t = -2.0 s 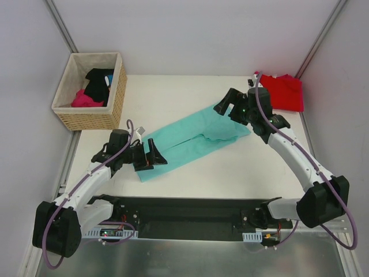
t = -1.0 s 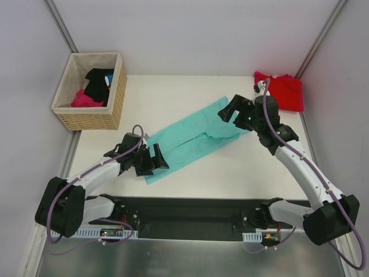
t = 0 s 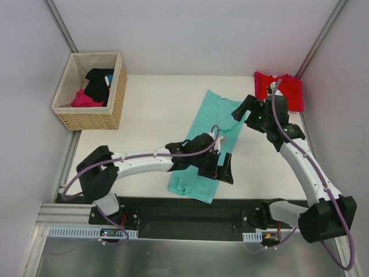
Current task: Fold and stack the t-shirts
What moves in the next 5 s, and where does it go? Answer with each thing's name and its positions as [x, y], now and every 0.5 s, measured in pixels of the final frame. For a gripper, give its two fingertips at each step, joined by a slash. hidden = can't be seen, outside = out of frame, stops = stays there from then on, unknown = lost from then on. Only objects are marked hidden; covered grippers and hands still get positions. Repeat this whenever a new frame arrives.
teal t-shirt: [208, 147] [208, 147] [208, 147] [201, 140] [197, 135] stops
robot's left gripper: [216, 178]/[233, 182] [167, 134]/[183, 134] [152, 145]/[168, 140] [147, 148]/[162, 141] [146, 148]/[161, 140] [151, 146]/[164, 140] [154, 176]/[166, 170] [166, 184]/[177, 178] [174, 182]/[183, 175] [177, 183]/[186, 176] [178, 183]/[186, 175]
robot's right gripper: [232, 114]/[249, 121] [209, 102]/[223, 109] [200, 100]/[213, 107] [188, 97]/[200, 105] [177, 90]/[186, 99] [197, 89]/[213, 92] [221, 162]/[240, 163] [222, 174]/[242, 175] [221, 169]/[241, 169] [224, 128]/[246, 129] [221, 146]/[234, 155]

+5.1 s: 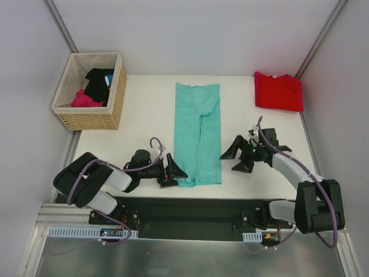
teal t-shirt: [198, 135] [199, 135] [199, 135] [199, 135] [199, 135] [199, 135] [199, 135] [198, 134] [198, 131] [198, 123] [198, 119]
robot's left gripper: [178, 183]/[187, 175] [181, 184]/[189, 176] [181, 184]/[185, 179] [182, 183]/[183, 182] [182, 182]/[182, 182] [181, 181]/[182, 181] [181, 181]/[181, 181] [181, 181]/[181, 181] [179, 175]/[179, 175] [181, 157]/[182, 157] [176, 143]/[176, 143]
robot's right gripper: [220, 157]/[232, 167] [222, 169]/[233, 178] [222, 171]/[233, 180] [222, 170]/[233, 178] [222, 170]/[233, 178] [216, 174]/[226, 182] [218, 176]/[223, 180] [218, 178]/[219, 179] [218, 172]/[218, 172] [218, 154]/[218, 154] [219, 141]/[219, 141]

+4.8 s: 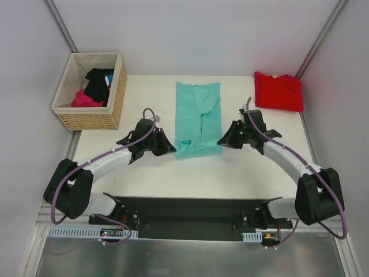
teal t-shirt: [198, 120] [198, 118] [198, 116] [199, 114] [198, 112] stops
robot's left gripper: [176, 150]/[176, 150] [184, 128]/[184, 128] [183, 126]/[183, 126] [183, 118]/[183, 118] [181, 122]/[182, 121] [170, 104]/[184, 97] [183, 137]/[196, 131] [185, 135]/[198, 129] [178, 127]/[189, 121] [175, 120]/[185, 113] [178, 118]/[187, 111]
robot's right gripper: [219, 143]/[219, 143] [219, 137]/[219, 137] [217, 125]/[217, 125] [219, 116]/[219, 116] [216, 114]/[221, 118] [217, 94]/[231, 102] [208, 125]/[224, 132] [207, 118]/[222, 125] [201, 117]/[215, 124] [189, 121]/[196, 131] [192, 124]/[196, 135]

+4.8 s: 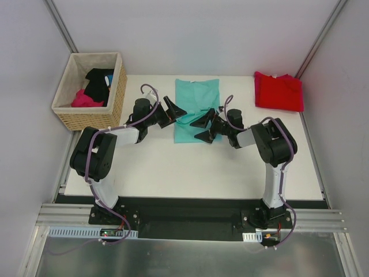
robot's left gripper: [176, 119]/[186, 112] [180, 120]/[188, 112] [180, 125]/[189, 116] [181, 122]/[191, 114] [181, 122]/[191, 114] [182, 120]/[192, 111] [186, 116]/[196, 107] [182, 106]/[192, 98] [173, 105]/[184, 97] [183, 110]/[195, 104] [183, 130]/[195, 123]
robot's right gripper: [190, 124]/[195, 135] [192, 122]/[196, 133] [193, 122]/[196, 133] [193, 125]/[197, 136] [193, 125]/[197, 136] [194, 123]/[196, 133] [194, 123]/[197, 133] [195, 123]/[197, 133] [195, 123]/[197, 133] [196, 112]/[208, 119] [211, 129]/[228, 132]

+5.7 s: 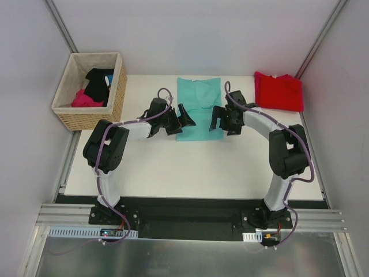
teal t-shirt: [199, 110] [198, 111] [197, 112] [197, 119] [200, 132] [200, 134] stops
robot's left gripper: [183, 130]/[196, 124] [183, 130]/[196, 123] [182, 134]/[194, 128] [179, 149]/[191, 144] [175, 160]/[188, 156] [169, 161]/[183, 157] [171, 169]/[183, 164] [178, 169]/[185, 164] [179, 170]/[182, 168] [180, 170]/[182, 169] [183, 168]/[183, 168]
robot's right gripper: [210, 130]/[227, 134] [203, 126]/[219, 131] [202, 130]/[216, 135] [198, 150]/[213, 152] [204, 161]/[221, 163] [215, 158]/[233, 159] [219, 166]/[237, 168] [218, 163]/[234, 167] [216, 161]/[230, 164] [214, 161]/[228, 165] [215, 161]/[227, 165]

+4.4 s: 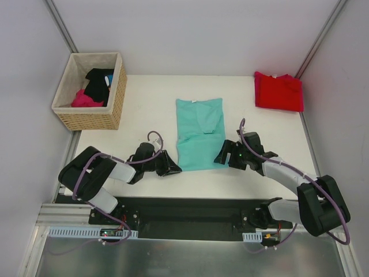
teal t-shirt: [201, 135] [202, 134] [202, 134] [202, 134] [201, 136] [199, 141] [201, 145] [203, 139] [205, 136] [205, 129] [204, 123]
robot's left gripper: [180, 170]/[181, 170] [183, 168]/[183, 168] [183, 168]/[183, 168] [182, 168]/[183, 168] [180, 168]/[180, 167] [174, 169]/[174, 169] [170, 164]/[170, 164] [182, 138]/[182, 138] [182, 128]/[182, 128] [182, 118]/[182, 117] [182, 108]/[182, 108]
robot's right gripper: [215, 161]/[228, 164] [214, 161]/[228, 165] [219, 165]/[224, 166] [221, 166]/[221, 166] [221, 165]/[221, 165] [217, 171]/[217, 171] [221, 162]/[221, 162] [225, 150]/[225, 150] [228, 136]/[228, 136] [223, 122]/[223, 122] [219, 110]/[219, 110]

